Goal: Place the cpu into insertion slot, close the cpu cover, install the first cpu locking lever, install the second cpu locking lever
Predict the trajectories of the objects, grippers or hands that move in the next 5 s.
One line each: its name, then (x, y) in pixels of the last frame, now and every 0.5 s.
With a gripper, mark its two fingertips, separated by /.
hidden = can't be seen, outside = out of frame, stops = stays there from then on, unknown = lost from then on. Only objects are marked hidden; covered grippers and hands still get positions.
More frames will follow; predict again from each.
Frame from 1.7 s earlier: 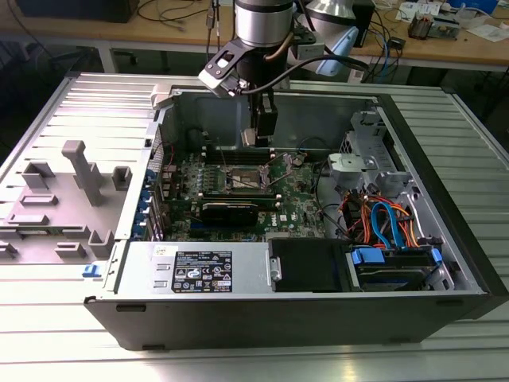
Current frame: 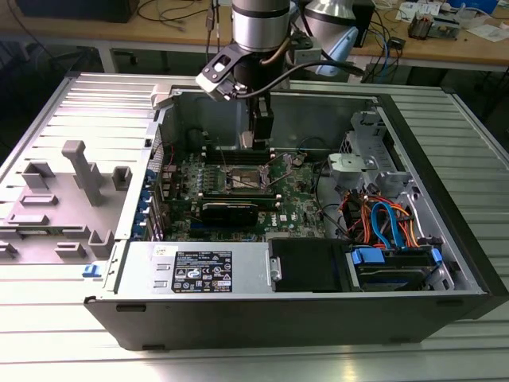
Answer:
silver square CPU chip: (253, 140) (252, 141) (251, 142) (251, 143) (251, 144) (250, 145) (250, 145) (250, 146) (249, 147) (248, 150) (247, 154)
gripper: (258, 148)/(255, 133) (257, 149)/(254, 134) (257, 150)/(254, 135) (256, 152)/(253, 136) (255, 153)/(253, 137) (255, 153)/(252, 138) (255, 153)/(252, 138) (255, 153)/(252, 138) (255, 154)/(252, 139) (254, 157)/(252, 142) (253, 162)/(252, 146)

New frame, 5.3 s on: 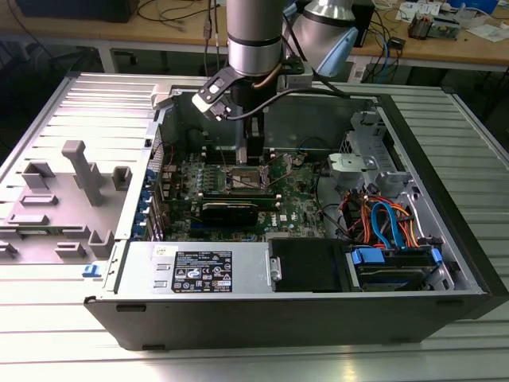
silver square CPU chip: (247, 155) (247, 157) (247, 158) (246, 159) (246, 160) (246, 163) (245, 168) (245, 171) stops
gripper: (253, 164)/(251, 148) (252, 166)/(251, 151) (252, 167)/(250, 152) (252, 167)/(250, 152) (251, 169)/(250, 153) (250, 170)/(249, 155) (249, 176)/(248, 161) (249, 180)/(248, 165) stops

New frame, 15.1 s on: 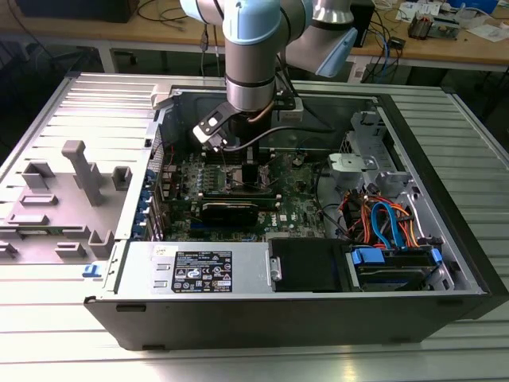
gripper: (249, 187)/(249, 169) (249, 186)/(249, 169) (249, 185)/(249, 167) (249, 182)/(249, 167) (249, 177)/(249, 170) (249, 173)/(249, 172) (249, 172)/(249, 172) (249, 172)/(249, 172) (249, 171)/(249, 171) (250, 167)/(250, 167) (250, 165)/(250, 165)

